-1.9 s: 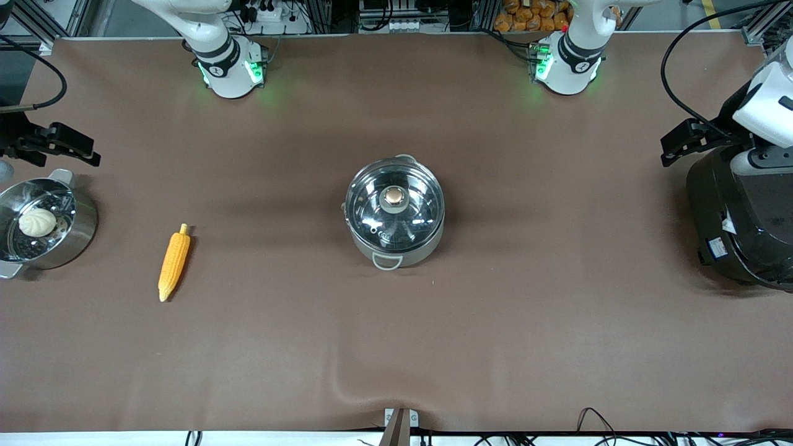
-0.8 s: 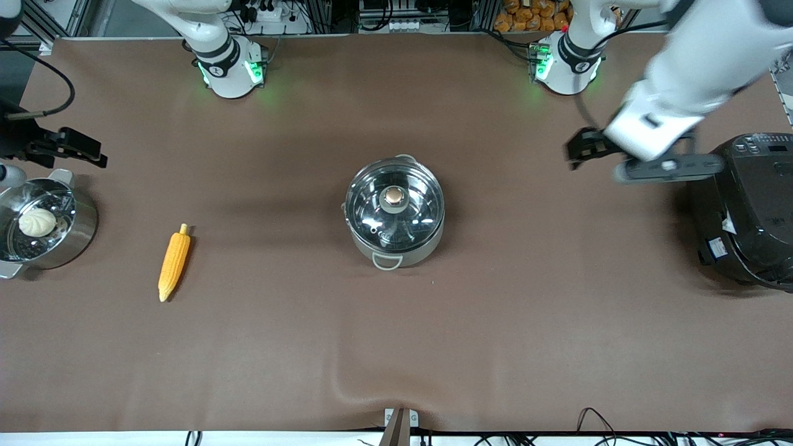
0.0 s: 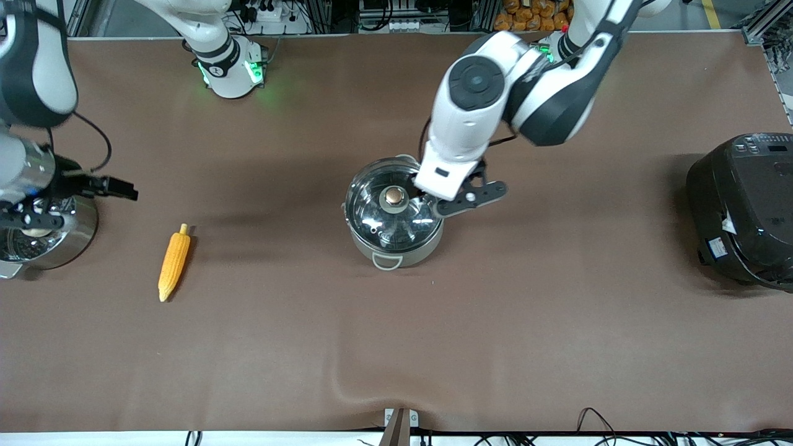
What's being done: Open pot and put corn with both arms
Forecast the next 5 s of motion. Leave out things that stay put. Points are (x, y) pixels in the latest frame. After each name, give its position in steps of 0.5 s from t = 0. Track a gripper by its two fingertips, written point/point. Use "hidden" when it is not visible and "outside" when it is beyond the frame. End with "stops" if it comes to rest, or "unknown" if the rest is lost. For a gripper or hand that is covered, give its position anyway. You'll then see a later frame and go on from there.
yellow corn cob: (174, 263) (174, 263) (174, 263) (174, 263) (174, 262) (175, 258) (185, 249) (229, 240) (301, 232) (371, 225) (397, 213)
glass pot lid with knob: (394, 203) (394, 203) (394, 203) (394, 203) (394, 203) (398, 204) (439, 200) (496, 200) (524, 216) (552, 230) (560, 230)
robot's left gripper: (420, 198)/(460, 185) (385, 207)/(420, 192) (377, 206)/(410, 191) (379, 206)/(408, 193) (383, 201)/(400, 193) (386, 204)/(403, 196) (427, 190)/(446, 180) (514, 196)/(535, 186) (551, 217)/(570, 207) (548, 230)/(564, 222) (557, 228)/(573, 220)
robot's right gripper: (95, 194)/(134, 196) (119, 229)/(152, 231) (151, 254)/(180, 257) (164, 256)/(190, 258) (170, 256)/(185, 257) (169, 252)/(181, 251) (181, 240)/(195, 238) (221, 235)/(235, 231) (317, 215)/(331, 209) (356, 219)/(367, 210) (386, 214)/(395, 205)

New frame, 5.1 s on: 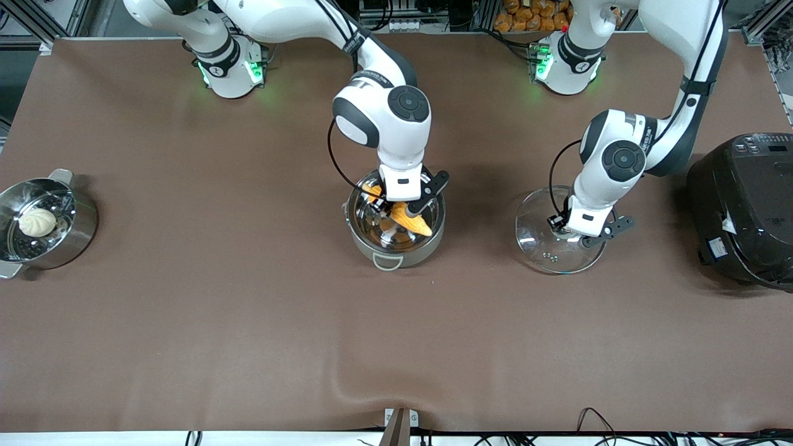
robot's left gripper: (557, 228)/(572, 221) (555, 228)/(570, 220) (552, 238)/(582, 223) (583, 238)/(619, 219) (605, 227)/(648, 211) (621, 210)/(670, 196) (630, 190)/(681, 179) (634, 187)/(685, 177) (649, 185)/(701, 176) (649, 183)/(703, 177) (643, 180)/(696, 175)
robot's right gripper: (386, 214)/(394, 205) (384, 214)/(393, 205) (382, 211)/(391, 202) (378, 214)/(396, 197) (370, 221)/(396, 201) (300, 227)/(338, 210) (191, 237)/(233, 225) (120, 217)/(164, 208) (84, 183)/(132, 176) (55, 163)/(102, 161) (31, 152)/(80, 152)

